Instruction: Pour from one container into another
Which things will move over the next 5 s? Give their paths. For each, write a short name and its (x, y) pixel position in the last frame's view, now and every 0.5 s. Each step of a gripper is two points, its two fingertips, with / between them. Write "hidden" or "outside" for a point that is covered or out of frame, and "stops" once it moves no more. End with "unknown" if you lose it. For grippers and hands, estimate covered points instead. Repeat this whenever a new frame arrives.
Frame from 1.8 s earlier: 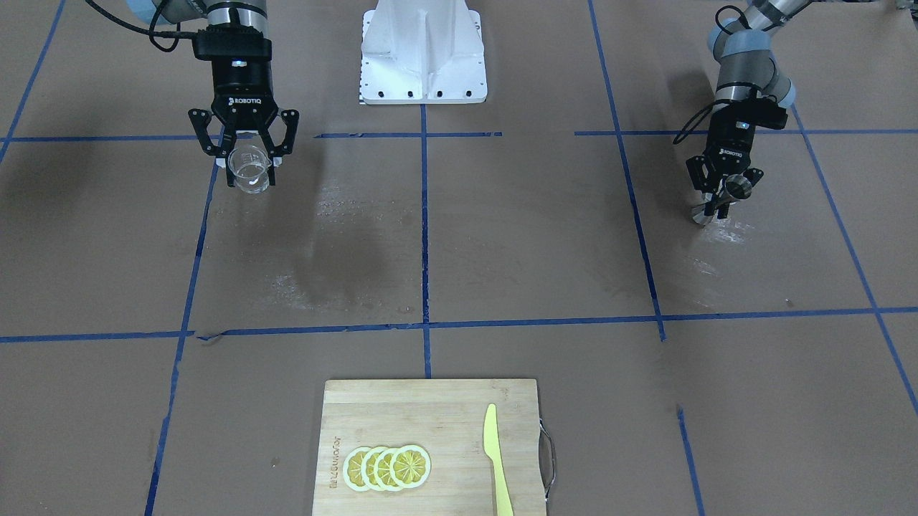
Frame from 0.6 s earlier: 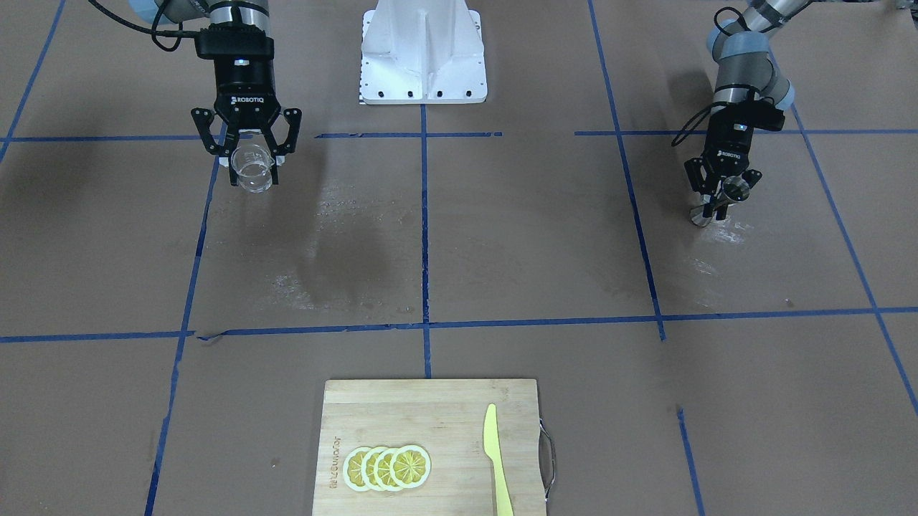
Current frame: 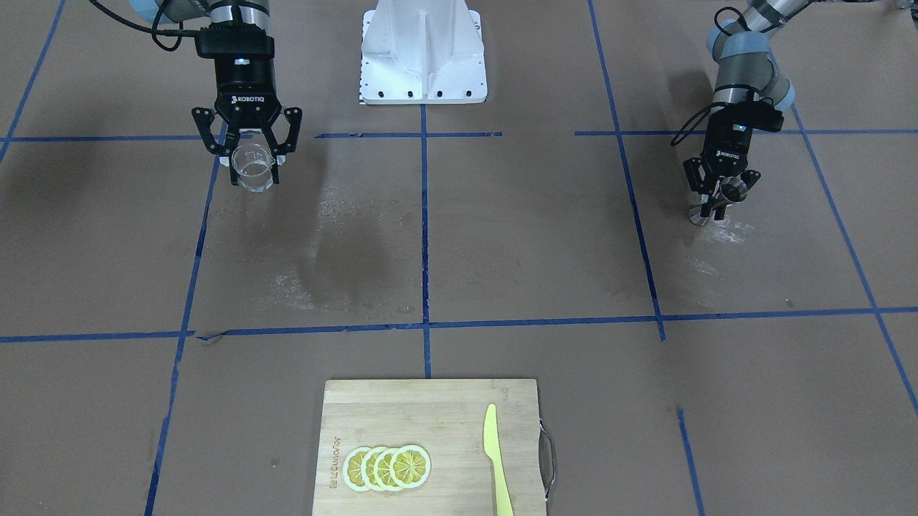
clear glass cup: (254, 168) (256, 166) (258, 165) (259, 164) (258, 168) (257, 171) (247, 180) (233, 192) (219, 200) (204, 203) (189, 207)
robot's left gripper: (717, 221)/(705, 218) (719, 221)/(702, 217) (728, 219)/(692, 211) (724, 218)/(689, 209) (724, 196)/(690, 183) (727, 181)/(695, 167) (783, 182)/(748, 168) (869, 198)/(826, 185) outside/(868, 185) outside/(887, 176) outside/(888, 171)
robot's right gripper: (272, 185)/(237, 186) (273, 184)/(237, 186) (278, 182)/(243, 184) (279, 182)/(243, 184) (279, 183)/(243, 185) (278, 188)/(242, 189) (270, 203)/(236, 204) (246, 216)/(213, 214) (224, 235)/(194, 234) (188, 238)/(160, 239) (200, 224)/(173, 225)

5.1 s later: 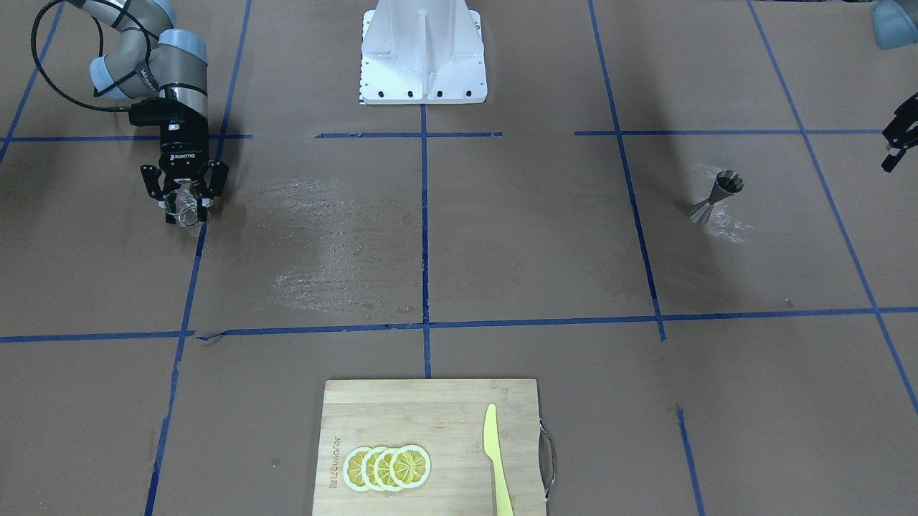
robot's left gripper: outside/(888, 171) outside/(889, 171) outside/(889, 171) outside/(889, 171) outside/(890, 172) outside/(889, 171) outside/(888, 173) outside/(886, 186) outside outside outside
robot's right gripper: (203, 222)/(176, 224) (203, 222)/(176, 223) (205, 221)/(172, 223) (212, 215)/(162, 218) (212, 203)/(160, 208) (196, 188)/(141, 194) (139, 220)/(75, 227) outside outside outside outside

